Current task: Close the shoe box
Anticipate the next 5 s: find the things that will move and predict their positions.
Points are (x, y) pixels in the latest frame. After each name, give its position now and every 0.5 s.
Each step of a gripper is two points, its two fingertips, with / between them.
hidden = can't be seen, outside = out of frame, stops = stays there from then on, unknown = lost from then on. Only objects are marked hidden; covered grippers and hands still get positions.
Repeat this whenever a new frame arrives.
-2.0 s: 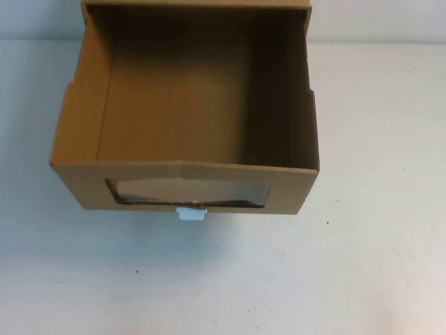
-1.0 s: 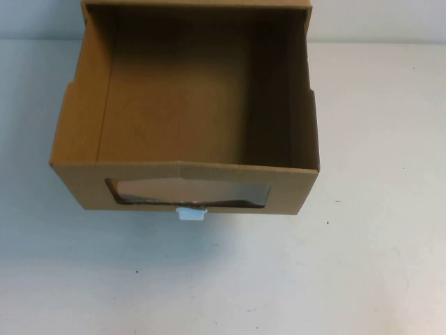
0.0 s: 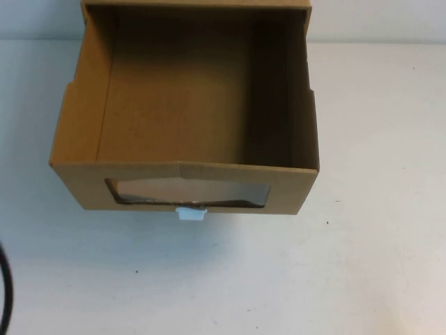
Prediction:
brown cardboard shoe box drawer with window: (187, 110) (187, 110) (187, 110) (187, 110) (187, 110) (187, 110) (187, 110) (190, 95) (193, 79) (195, 65) (197, 50)
right gripper: outside outside outside outside outside (346, 187)/(348, 204) (223, 210)/(229, 228) (178, 159)/(184, 177) (178, 114)/(183, 131) (182, 74)/(186, 91) (186, 34)/(190, 51)

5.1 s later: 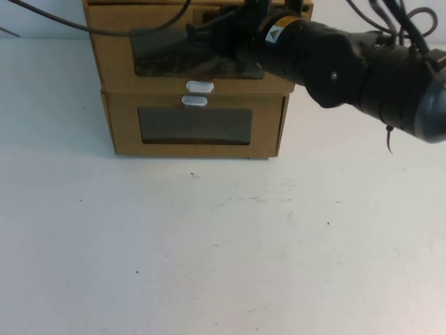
right gripper: (187, 27)/(190, 43) outside outside outside (441, 254)/(432, 267) (418, 298)/(409, 313) (418, 299)/(409, 314) outside outside outside outside

